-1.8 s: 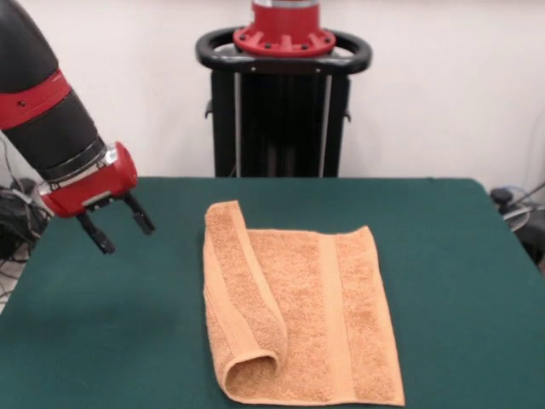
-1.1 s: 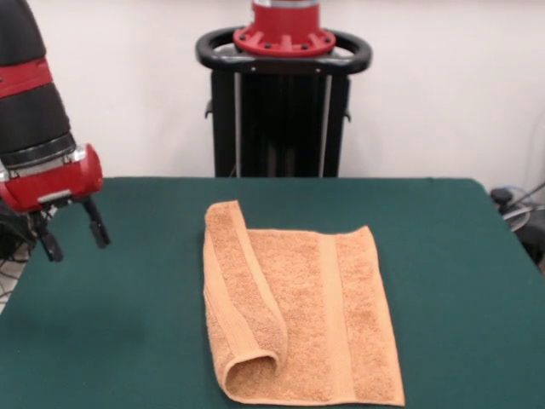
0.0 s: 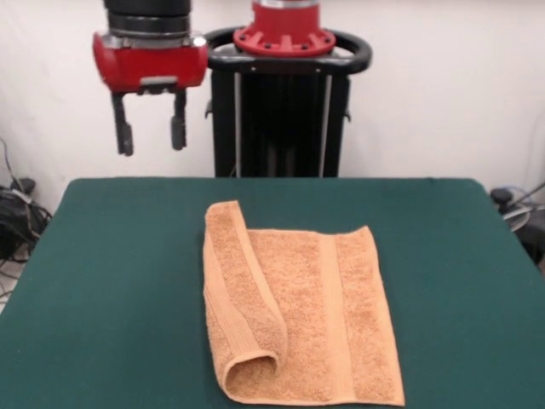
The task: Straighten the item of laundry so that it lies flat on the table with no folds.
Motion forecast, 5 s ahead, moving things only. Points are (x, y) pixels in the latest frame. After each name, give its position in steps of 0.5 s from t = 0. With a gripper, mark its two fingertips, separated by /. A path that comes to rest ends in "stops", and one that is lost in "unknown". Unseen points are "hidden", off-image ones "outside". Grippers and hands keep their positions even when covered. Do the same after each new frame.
gripper: (177, 146)/(142, 150) (202, 154)/(170, 156) (192, 217)/(161, 218) (180, 271)/(151, 272) (162, 251)/(133, 251) (139, 180)/(108, 176) (167, 131)/(135, 126) (246, 130)/(214, 128) (270, 182)/(240, 181) (275, 256)/(248, 257) (278, 271)/(253, 272)

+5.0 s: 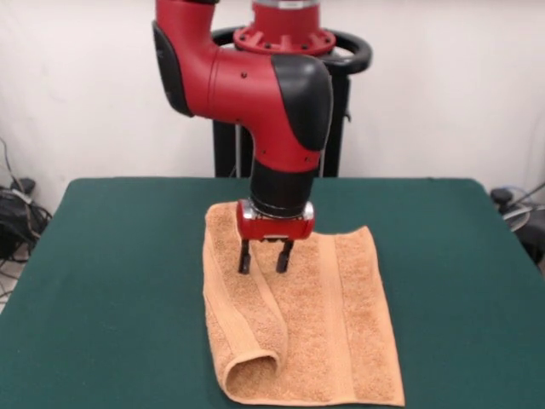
orange towel: (297, 312) (297, 312) (296, 312) (295, 313) (295, 313) (295, 313) (295, 313) (295, 313) (295, 313) (286, 313) (273, 314)
gripper: (278, 270)/(253, 272) (278, 271)/(253, 271) (276, 272)/(250, 272) (274, 273)/(248, 274) (274, 273)/(248, 275) (274, 274)/(248, 275) (274, 273)/(247, 275) (274, 272)/(248, 275) (273, 273)/(247, 275) (262, 276)/(236, 277) (245, 281)/(219, 281)

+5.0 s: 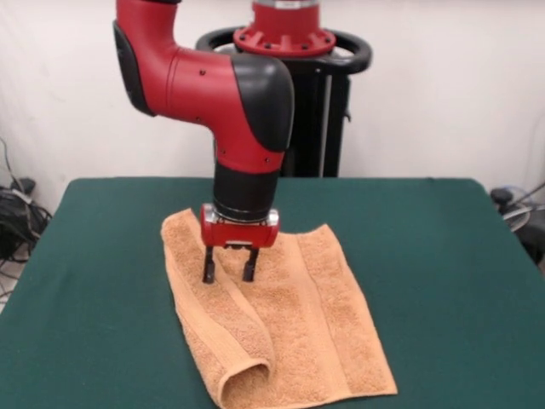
orange towel: (273, 314) (256, 314) (252, 315) (250, 315) (246, 315) (233, 313) stops
gripper: (245, 281)/(219, 281) (228, 284)/(201, 283) (217, 287)/(190, 286) (217, 288)/(189, 287) (216, 288)/(189, 286) (200, 284)/(173, 282) (200, 284)/(173, 282) (200, 284)/(173, 282) (193, 263)/(166, 261) (191, 227)/(163, 224) (204, 241)/(177, 239)

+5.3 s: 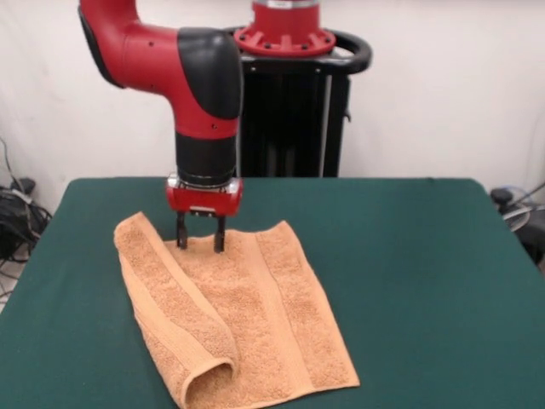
gripper: (217, 248)/(192, 247) (216, 218)/(193, 216) (226, 175)/(203, 173) (242, 141)/(217, 139) (231, 150)/(204, 148) (202, 208)/(171, 205) (233, 284)/(199, 282) (284, 345)/(248, 345) (262, 354)/(227, 354) (238, 365)/(204, 364) (231, 386)/(197, 384)

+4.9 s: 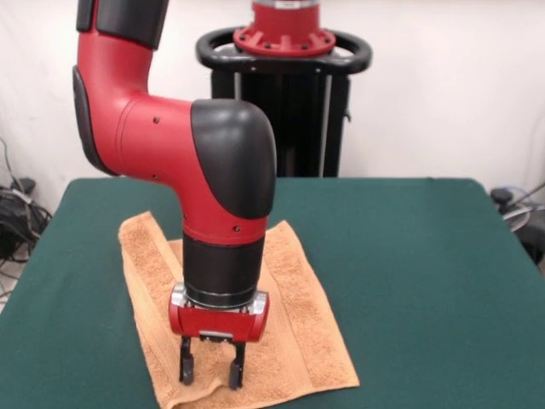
orange towel: (232, 314) (232, 316) (232, 316) (232, 316) (232, 316) (231, 315) (229, 314) (229, 314) (230, 314) (236, 309) (246, 306)
gripper: (232, 385)/(198, 382) (226, 396)/(192, 393) (226, 396)/(192, 393) (226, 395)/(192, 392) (225, 393)/(192, 389) (203, 379)/(187, 377) (184, 372)/(184, 372) (187, 373)/(187, 373) (198, 357)/(198, 357) (218, 348)/(218, 348) (244, 350)/(244, 350)

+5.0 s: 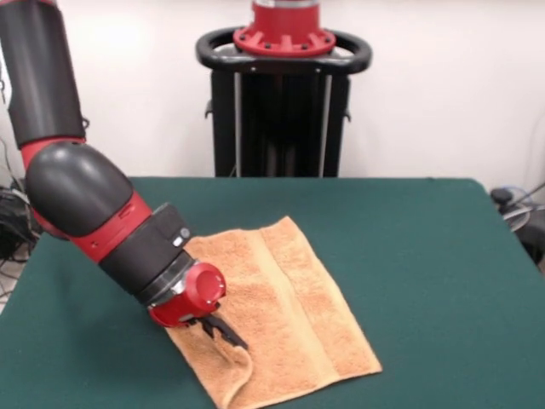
orange towel: (246, 306) (264, 298) (276, 294) stops
gripper: (242, 351)/(242, 351) (284, 339)/(284, 339) (314, 331)/(314, 331) (320, 325)/(314, 329) (337, 315)/(314, 329) (319, 326)/(290, 340) (330, 350)/(300, 359) (315, 347)/(285, 353) (251, 346)/(220, 348) (239, 375)/(208, 375) (236, 376)/(206, 376)

